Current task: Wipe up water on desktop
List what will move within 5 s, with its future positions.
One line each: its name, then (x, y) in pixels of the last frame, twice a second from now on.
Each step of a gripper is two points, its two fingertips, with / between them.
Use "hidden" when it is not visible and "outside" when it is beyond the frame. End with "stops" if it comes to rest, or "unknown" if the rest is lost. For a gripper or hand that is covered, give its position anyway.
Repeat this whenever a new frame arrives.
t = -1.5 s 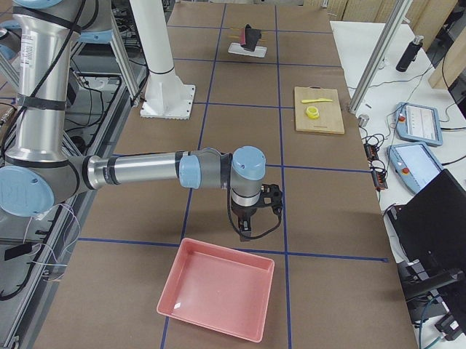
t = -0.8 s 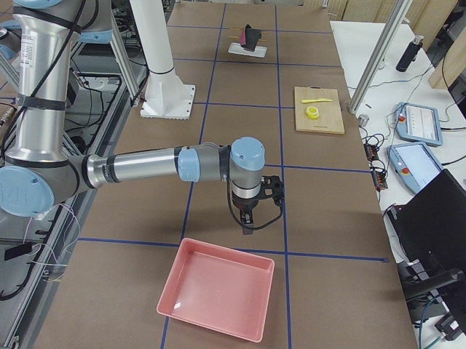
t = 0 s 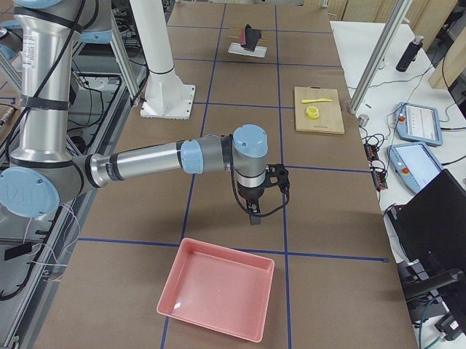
robot's left gripper: outside outside outside outside (273, 11)/(270, 16) (267, 25)/(264, 28) (263, 28)/(261, 30) (260, 28)/(258, 29) stops
robot's right gripper: (249, 200)/(254, 223) (247, 200)/(252, 224) (249, 197)/(254, 220) (252, 190)/(258, 213) (255, 185)/(260, 208) stops

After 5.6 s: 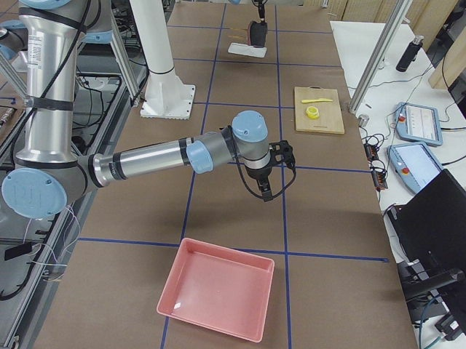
grey and pink cloth: (257, 34) (264, 37) (271, 40) (278, 43) (279, 45) (281, 45) (279, 47) (276, 49) (271, 52) (264, 57) (258, 61)
robot's left gripper: (265, 24)/(265, 24) (279, 22)/(280, 22) (285, 26)/(286, 26) (284, 32)/(284, 32) (285, 32)/(285, 32) (287, 33)/(287, 32) (286, 35)/(287, 35) (281, 39)/(282, 38) (269, 49)/(270, 49) (263, 51)/(264, 51) (261, 51)/(262, 51)
robot's right gripper: (261, 174)/(269, 196) (272, 140)/(284, 158) (276, 111)/(290, 125) (271, 100)/(285, 112) (265, 98)/(280, 109) (262, 97)/(276, 107) (257, 84)/(271, 91) (248, 70)/(261, 76) (247, 65)/(260, 71) (250, 67)/(260, 72) (253, 69)/(259, 72)

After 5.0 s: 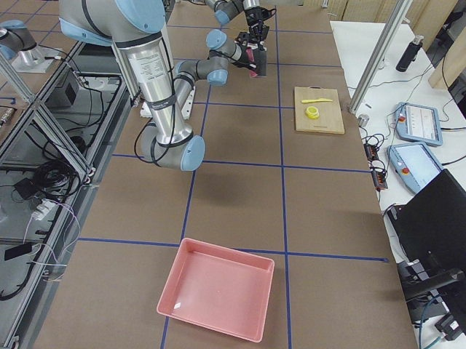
grey and pink cloth: (257, 62) (258, 62) (259, 65) (269, 94) (279, 104) (290, 115) (285, 132) (277, 153) (267, 184) (258, 197) (252, 167)
robot's left gripper: (261, 51)/(262, 51) (260, 51)/(261, 51) (258, 52)/(263, 50) (254, 50)/(264, 46) (264, 36)/(269, 36) (270, 20)/(270, 24) outside/(270, 4) outside outside stops
robot's right gripper: (253, 69)/(259, 72) (256, 71)/(257, 72) (260, 72)/(261, 73) (273, 72)/(273, 72) (289, 83)/(290, 83) (297, 101)/(297, 101) (291, 122)/(291, 122) (277, 154)/(277, 154) (259, 192)/(260, 193) (265, 208)/(266, 209) (263, 159)/(263, 159)

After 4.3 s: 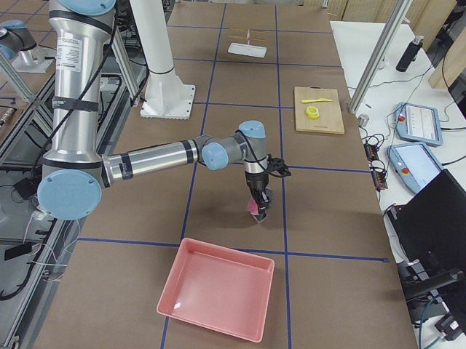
grey and pink cloth: (260, 206) (254, 176) (248, 147) (243, 140) (242, 161) (243, 190) (240, 205) (220, 242) (197, 284) stops
robot's right gripper: (261, 211)/(261, 212) (267, 178)/(267, 178) (252, 125)/(252, 125) (238, 139)/(238, 140) (234, 183)/(235, 184) (243, 193)/(244, 194) (237, 195)/(238, 196) (206, 234)/(207, 235) (190, 252)/(192, 259) (226, 212)/(228, 239) (253, 199)/(255, 224)

